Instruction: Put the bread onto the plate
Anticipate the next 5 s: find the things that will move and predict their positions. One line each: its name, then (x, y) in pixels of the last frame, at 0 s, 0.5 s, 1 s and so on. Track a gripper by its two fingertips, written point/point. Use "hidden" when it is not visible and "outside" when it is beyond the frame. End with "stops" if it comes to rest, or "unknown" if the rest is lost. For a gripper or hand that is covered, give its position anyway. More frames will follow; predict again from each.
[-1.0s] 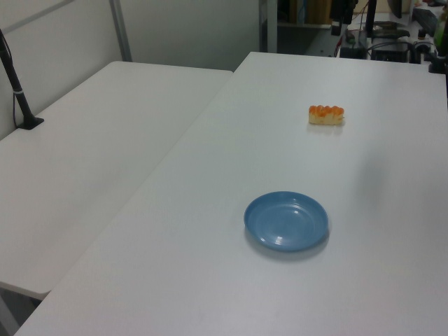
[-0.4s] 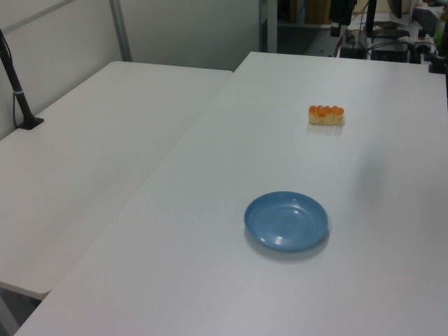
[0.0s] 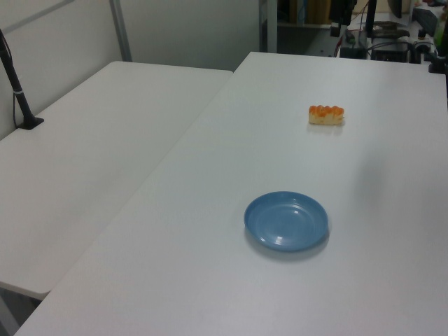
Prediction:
orange-topped bread: (326, 116) (326, 116) (326, 116) (326, 116) (326, 116) (326, 116) (326, 116) (326, 115) (326, 113) (317, 110) (299, 137)
gripper: (346, 26)/(335, 37) (346, 26)/(335, 37) (346, 26)/(335, 37) (343, 28)/(333, 40) (344, 28)/(333, 39) (350, 44)/(343, 56) (335, 77)/(328, 91) (331, 96)/(324, 110) (330, 109)/(327, 116) (323, 98)/(322, 99) (302, 136)/(300, 137)

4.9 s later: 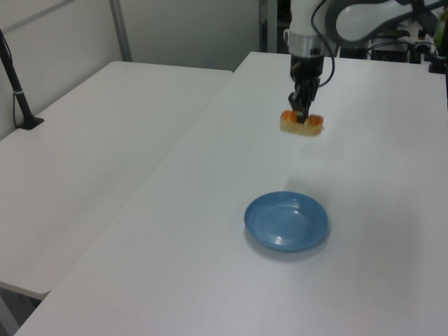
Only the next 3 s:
orange-topped bread: (302, 123) (291, 175) (284, 210) (283, 220) stops
gripper: (304, 121)/(302, 122) (295, 177)/(293, 179) (285, 208)/(283, 209) (291, 201)/(276, 216) (295, 155)/(274, 172) (328, 58)/(310, 72) (346, 25)/(335, 38)

